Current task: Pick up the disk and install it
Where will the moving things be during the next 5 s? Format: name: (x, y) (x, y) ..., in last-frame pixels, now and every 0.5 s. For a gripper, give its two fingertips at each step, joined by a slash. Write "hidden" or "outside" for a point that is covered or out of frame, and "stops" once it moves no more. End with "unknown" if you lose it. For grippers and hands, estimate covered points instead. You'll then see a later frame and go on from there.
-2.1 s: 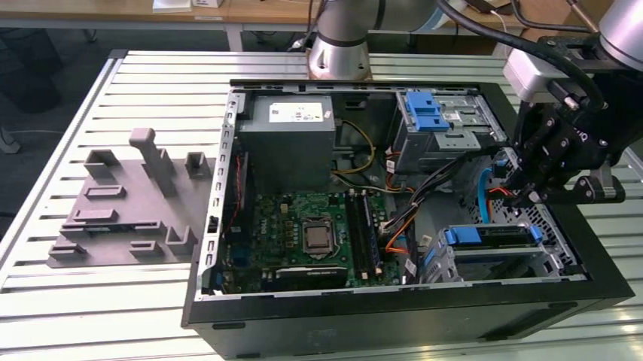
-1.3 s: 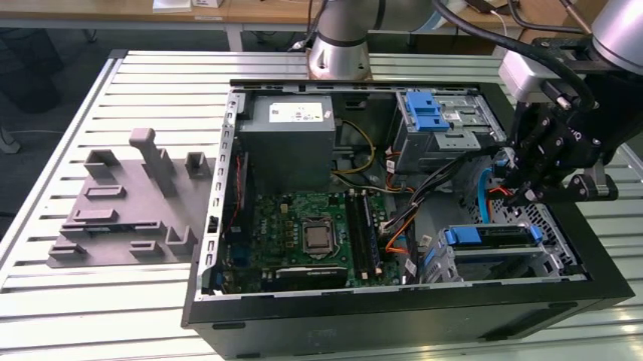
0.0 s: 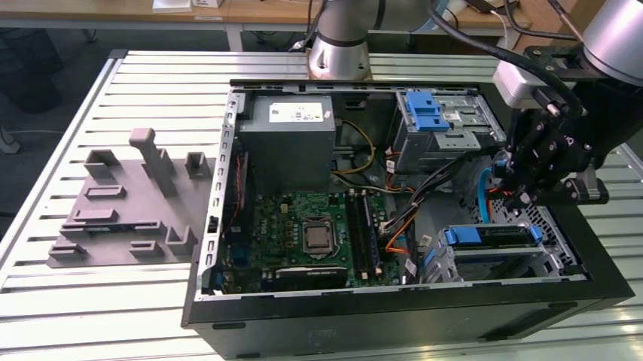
gripper: (507, 189)/(514, 205) (507, 191)/(514, 206) (507, 193)/(513, 205) (508, 194)/(512, 204) (509, 197)/(511, 202) (509, 198)/(511, 203) (511, 202)/(513, 206) (511, 203)/(513, 207) (512, 206)/(514, 211) stops

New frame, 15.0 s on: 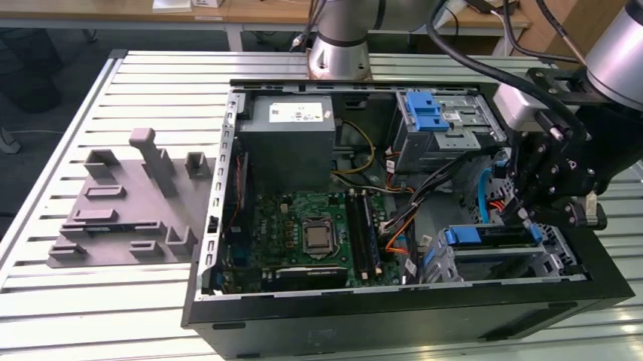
gripper: (511, 218)/(512, 219) (513, 215)/(514, 216) (509, 215)/(509, 216) (503, 215)/(503, 216) (502, 213)/(502, 213) (504, 208)/(504, 209) (504, 204)/(505, 204) (504, 201)/(504, 201) (503, 199)/(503, 200) (503, 196)/(504, 196) (505, 190)/(505, 190)

